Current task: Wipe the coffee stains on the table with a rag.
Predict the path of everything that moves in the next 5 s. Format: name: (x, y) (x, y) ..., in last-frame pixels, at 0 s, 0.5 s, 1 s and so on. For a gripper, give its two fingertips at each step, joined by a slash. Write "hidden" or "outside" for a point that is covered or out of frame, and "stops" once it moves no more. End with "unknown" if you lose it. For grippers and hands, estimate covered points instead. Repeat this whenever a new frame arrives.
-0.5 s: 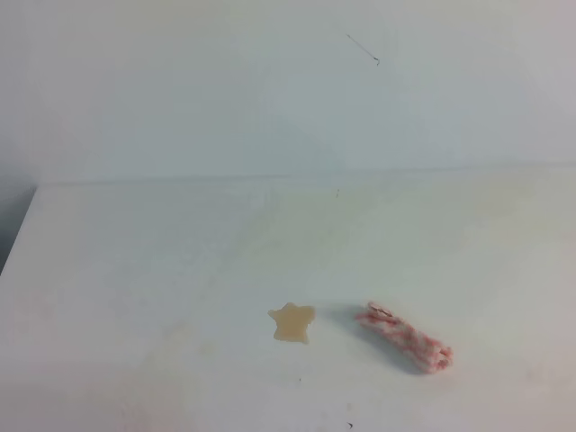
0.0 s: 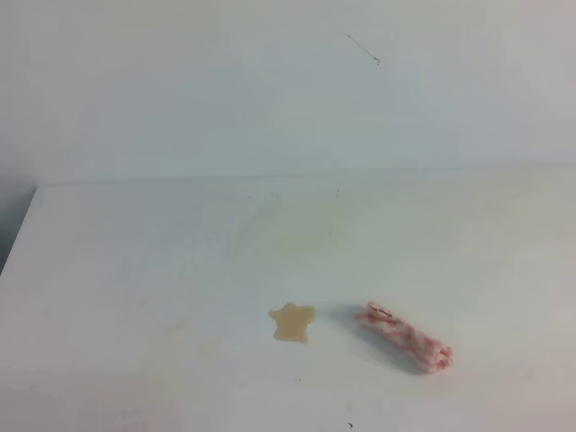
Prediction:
pink and white rag: (406, 337) (406, 337) (406, 337) (406, 337) (406, 337) (406, 337) (395, 337) (342, 335) (288, 334) (273, 328) (337, 283)
black robot gripper: outside outside outside outside outside outside (415, 303)/(465, 315) (344, 317)/(383, 328) (272, 330)/(301, 340) (250, 326)/(274, 339) (319, 271)/(339, 291)

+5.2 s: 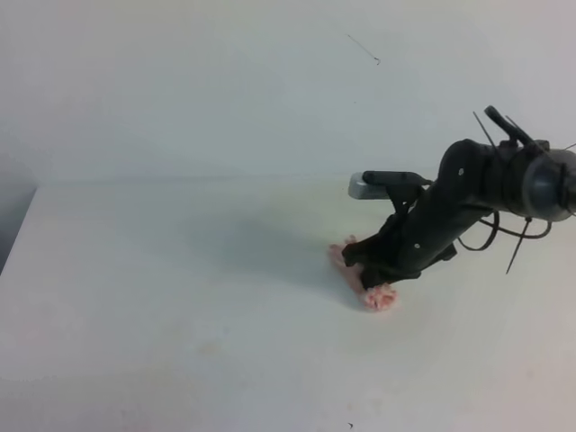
pink and white rag: (363, 274) (392, 286) (421, 298) (445, 308) stops
black robot gripper: (346, 258)/(364, 283) (411, 222)/(431, 259) (477, 186)/(498, 236) (530, 158)/(552, 217) outside outside outside outside outside outside outside

